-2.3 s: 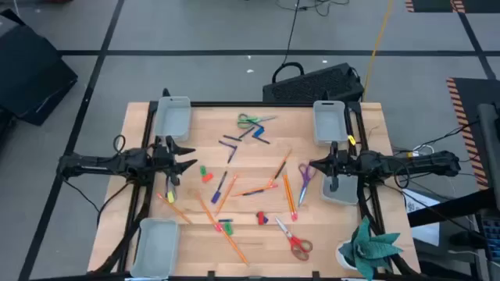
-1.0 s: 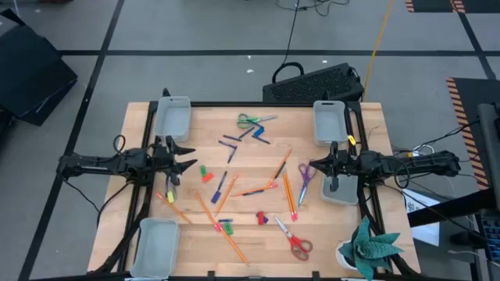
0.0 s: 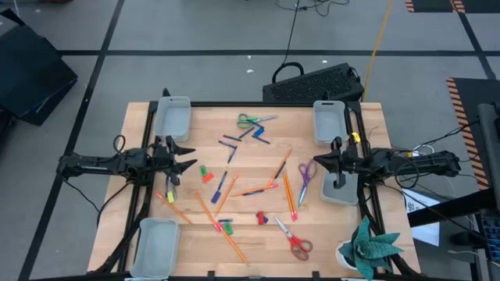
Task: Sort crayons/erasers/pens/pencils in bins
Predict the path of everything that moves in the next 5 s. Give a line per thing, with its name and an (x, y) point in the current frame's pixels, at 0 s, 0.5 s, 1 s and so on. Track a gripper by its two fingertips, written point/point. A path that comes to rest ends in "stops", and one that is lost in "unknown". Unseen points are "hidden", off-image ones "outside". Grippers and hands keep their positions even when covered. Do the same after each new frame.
robot's right gripper: (312, 161)/(312, 161) (291, 167)/(291, 163) (270, 165)/(270, 158) (284, 158)/(281, 152) (290, 159)/(286, 155) (288, 159)/(287, 158) (290, 158)/(289, 157) (289, 159)/(289, 157) (292, 161)/(292, 159) stops

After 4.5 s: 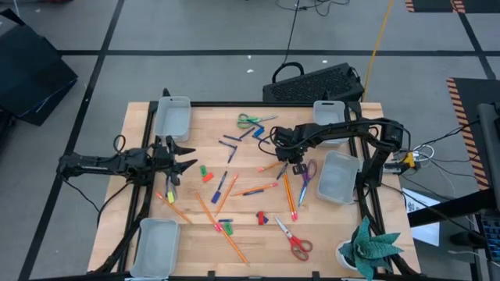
orange pencil: (278, 163) (278, 163) (277, 161) (285, 116) (328, 105) (329, 117) (330, 128) stops
robot's right gripper: (292, 162)/(292, 160) (291, 161)/(291, 161) (289, 159)/(289, 158) (299, 125)/(299, 124) (334, 119)/(335, 118) (339, 128)/(340, 128) (339, 132)/(339, 132) (335, 130)/(340, 125) (296, 139)/(300, 131) (267, 187)/(267, 178) (268, 189)/(267, 183)

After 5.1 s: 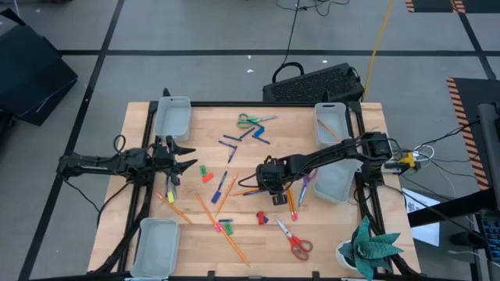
orange pencil: (255, 190) (265, 172) (276, 154) (310, 125) (331, 120) (331, 127) stops
blue crayon: (253, 193) (255, 200) (257, 207) stops
robot's right gripper: (269, 188)/(268, 183) (269, 186)/(269, 186) (265, 167)/(265, 166) (322, 123)/(323, 123) (338, 134)/(339, 134) (332, 133)/(337, 130) (297, 162)/(301, 158) (289, 184)/(293, 181) (290, 184)/(295, 181) (294, 184)/(297, 182) (298, 183)/(299, 183)

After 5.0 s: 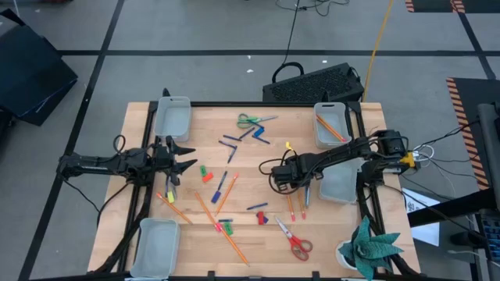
orange pencil: (299, 194) (300, 180) (325, 129) (332, 117) (333, 126) stops
orange pencil: (288, 197) (288, 197) (288, 197) (288, 197) (288, 197) (288, 197) (288, 197) (288, 197) (289, 197) (290, 197) (299, 173)
blue crayon: hidden (282, 171) (282, 171) (282, 171) (282, 171) (282, 171) (282, 171) (282, 171) hidden hidden (269, 163)
robot's right gripper: (298, 183)/(299, 183) (294, 171)/(295, 170) (311, 113)/(312, 113) (328, 107)/(329, 107) (326, 115)/(327, 115) (324, 115)/(330, 113) (281, 161)/(287, 158) (282, 191)/(288, 187) (284, 194)/(290, 191) (292, 194)/(293, 193) (285, 161)/(286, 160)

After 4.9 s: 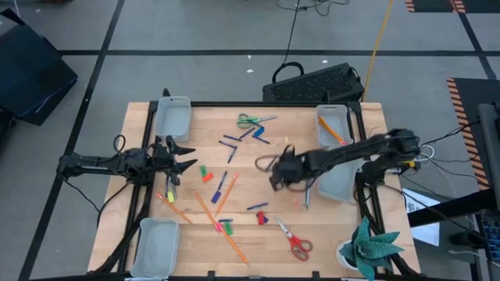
orange pencil: (292, 185) (328, 125) (332, 128) (337, 131) stops
orange pencil: (227, 195) (227, 195) (227, 195) (227, 195) (227, 195) (227, 195) (227, 195) (227, 195) (235, 196) (247, 194) (252, 193)
blue crayon: (270, 165) (263, 158) (261, 157) (259, 155) (259, 155) (259, 155) (259, 155) (259, 155) hidden hidden (259, 155)
blue crayon: (257, 206) (257, 206) (257, 206) (257, 206) (257, 206) (257, 206) (257, 206) (257, 206) (257, 206) (270, 203) (279, 201)
robot's right gripper: (285, 175)/(286, 175) (312, 111)/(313, 111) (331, 123)/(332, 122) (322, 122)/(328, 118) (288, 150)/(293, 144) (255, 192)/(259, 185) (233, 195)/(234, 188) (231, 189)/(228, 179) (239, 189)/(237, 184) (246, 183)/(245, 180) (245, 179)/(249, 174)

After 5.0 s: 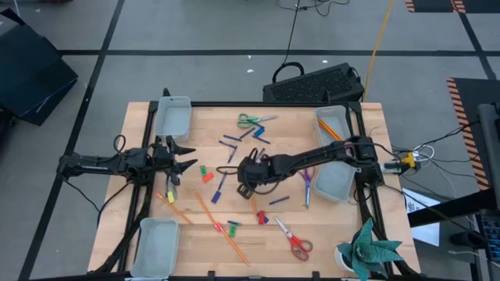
orange pencil: (252, 193) (253, 194) (255, 189) (256, 176) (281, 143) (321, 126) (337, 129) stops
red eraser: (261, 218) (261, 218) (269, 216) (273, 215) stops
robot's right gripper: (245, 179)/(249, 174) (249, 179)/(254, 175) (251, 176)/(252, 175) (247, 170)/(248, 170) (265, 133)/(266, 133) (318, 112)/(319, 111) (323, 120)/(324, 119) (315, 115)/(320, 111) (263, 135)/(266, 129) (260, 144)/(264, 136) (263, 142)/(265, 138)

